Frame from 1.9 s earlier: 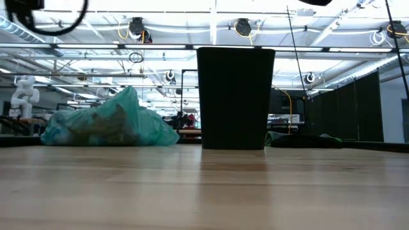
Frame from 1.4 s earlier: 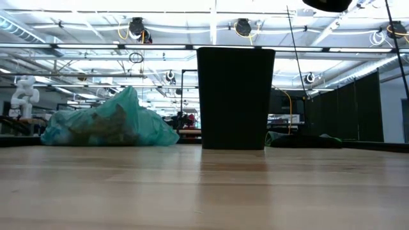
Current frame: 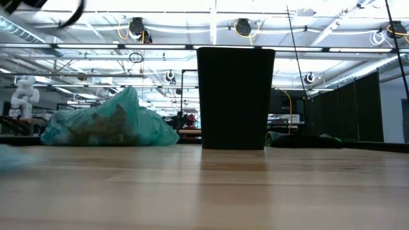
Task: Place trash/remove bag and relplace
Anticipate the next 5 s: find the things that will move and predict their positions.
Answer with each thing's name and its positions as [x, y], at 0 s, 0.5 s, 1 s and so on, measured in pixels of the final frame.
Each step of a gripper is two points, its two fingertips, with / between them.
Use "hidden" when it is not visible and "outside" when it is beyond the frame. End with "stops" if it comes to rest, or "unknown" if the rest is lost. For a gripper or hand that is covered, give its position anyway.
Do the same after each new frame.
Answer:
black trash bin: [235, 97] [235, 97] [235, 97] [235, 97] [235, 97] [235, 97] [230, 97] [210, 87] [205, 83] stops
empty light teal trash bag: [9, 158] [167, 62] [254, 5] [238, 13] [233, 31] [238, 42] [230, 48] [213, 37] [208, 33] [208, 30] [209, 28]
robot's left gripper: outside outside outside outside outside [228, 25]/[228, 25] [227, 52]/[227, 52] [221, 38]/[221, 38] [206, 4]/[206, 4] outside outside
robot's right gripper: outside outside outside outside outside [245, 26]/[249, 34] [226, 58]/[228, 63] [216, 40]/[218, 47] [216, 3]/[218, 12] outside outside

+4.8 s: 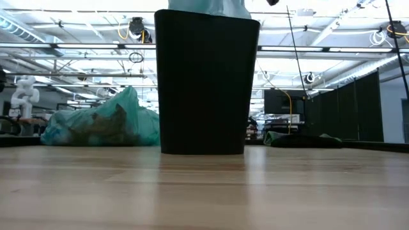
empty light teal trash bag: [208, 28] [209, 28] [210, 26] [211, 25] [210, 24] [208, 25] [210, 29] [208, 33] [207, 34] [209, 35] [212, 37]
robot's left gripper: outside outside outside outside outside outside [192, 39]/[192, 39] [185, 26]/[185, 24] outside [194, 15]/[196, 8] [198, 17]/[199, 11]

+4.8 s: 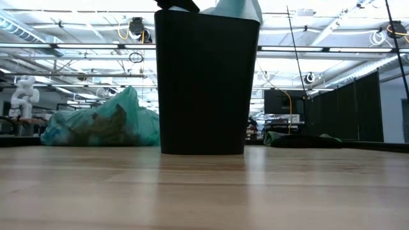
empty light teal trash bag: [212, 36] [213, 38] [213, 38] [213, 37] [214, 34] [215, 31] [217, 29] [221, 26] [224, 26] [223, 26] [220, 26]
robot's left gripper: [197, 19]/[198, 13] [198, 6]/[199, 1] [189, 19]/[189, 12] [206, 19]/[209, 13] [212, 38]/[214, 31] [213, 18]/[213, 18] outside outside outside outside outside
robot's right gripper: outside outside/[242, 2] [241, 16]/[246, 28] [234, 35]/[237, 48] [242, 38]/[245, 50] [235, 21]/[236, 36] [232, 8]/[233, 25] [225, 12]/[226, 28] [220, 21]/[220, 23] [226, 6]/[226, 6] [225, 3]/[225, 3]

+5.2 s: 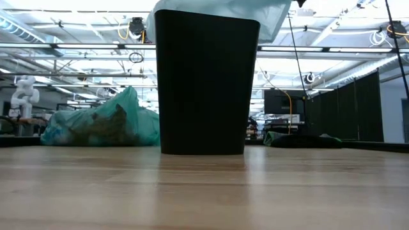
empty light teal trash bag: [219, 27] [218, 27] [219, 31] [219, 31] [208, 29] [212, 27] [211, 27] [206, 29] [206, 32] [207, 34] [208, 36]
robot's left gripper: outside outside [217, 11]/[217, 14] [215, 13]/[215, 13] outside outside outside outside outside [152, 32]/[152, 32] [157, 50]/[157, 50]
robot's right gripper: outside outside outside outside [226, 7]/[226, 7] outside outside [225, 3]/[225, 3] [254, 17]/[254, 17] [260, 41]/[260, 41] [261, 59]/[261, 59]

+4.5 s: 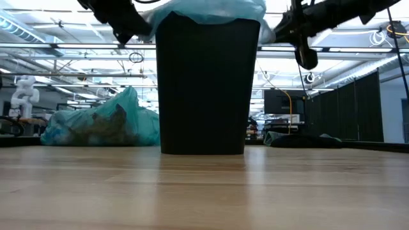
empty light teal trash bag: [207, 34] [208, 36] [206, 35] [203, 34] [196, 35] [199, 36] [199, 36] [199, 36] [198, 36] [199, 36] [203, 39]
robot's left gripper: [152, 32]/[152, 32] [157, 50]/[157, 50] [153, 41]/[153, 41] [127, 44]/[127, 44] [121, 33]/[121, 33] [131, 53]/[129, 49] [139, 43]/[134, 32] [144, 22]/[138, 9] [157, 15]/[156, 10] [169, 34]/[169, 32] [179, 53]/[180, 51]
robot's right gripper: [260, 41]/[260, 41] [261, 59]/[261, 59] [259, 56]/[259, 56] [258, 55]/[258, 55] [258, 54]/[258, 54] [257, 25]/[257, 29] outside/[263, 2] outside [224, 17]/[224, 17] [226, 37]/[226, 37] [232, 55]/[232, 55]

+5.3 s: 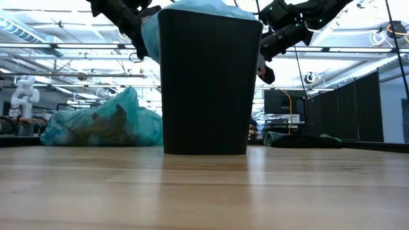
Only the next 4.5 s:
empty light teal trash bag: [204, 41] [198, 40] [197, 40] [197, 40] [200, 38] [203, 36] [207, 35] [210, 33] stops
robot's left gripper: [170, 62]/[171, 60] [149, 68]/[148, 64] [141, 65]/[140, 62] [144, 65]/[143, 61] [145, 54]/[145, 50] [165, 14]/[164, 10] [173, 15]/[172, 10] outside outside [191, 4]/[191, 4]
robot's right gripper: [230, 68]/[230, 68] [234, 68]/[234, 68] [237, 32]/[237, 32] [207, 36]/[207, 36] [226, 10]/[226, 10] outside outside [253, 4]/[253, 4] [269, 21]/[269, 21] outside

